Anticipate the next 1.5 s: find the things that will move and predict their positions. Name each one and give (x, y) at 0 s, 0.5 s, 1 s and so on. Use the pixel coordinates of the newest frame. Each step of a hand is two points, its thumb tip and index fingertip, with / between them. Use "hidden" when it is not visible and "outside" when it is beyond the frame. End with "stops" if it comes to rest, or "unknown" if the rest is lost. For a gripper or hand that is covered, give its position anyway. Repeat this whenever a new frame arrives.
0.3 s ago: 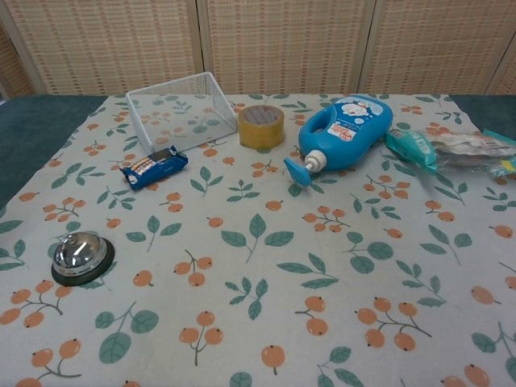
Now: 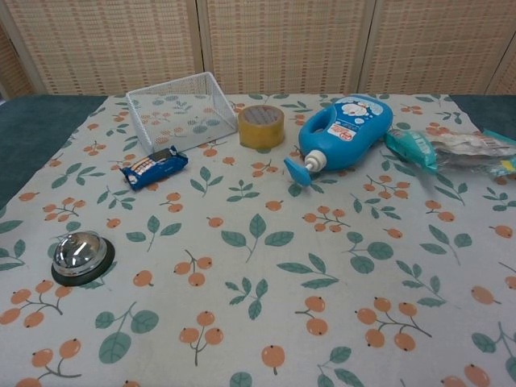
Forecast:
left robot hand: outside outside (69, 288)/(69, 281) (76, 303)/(75, 298)

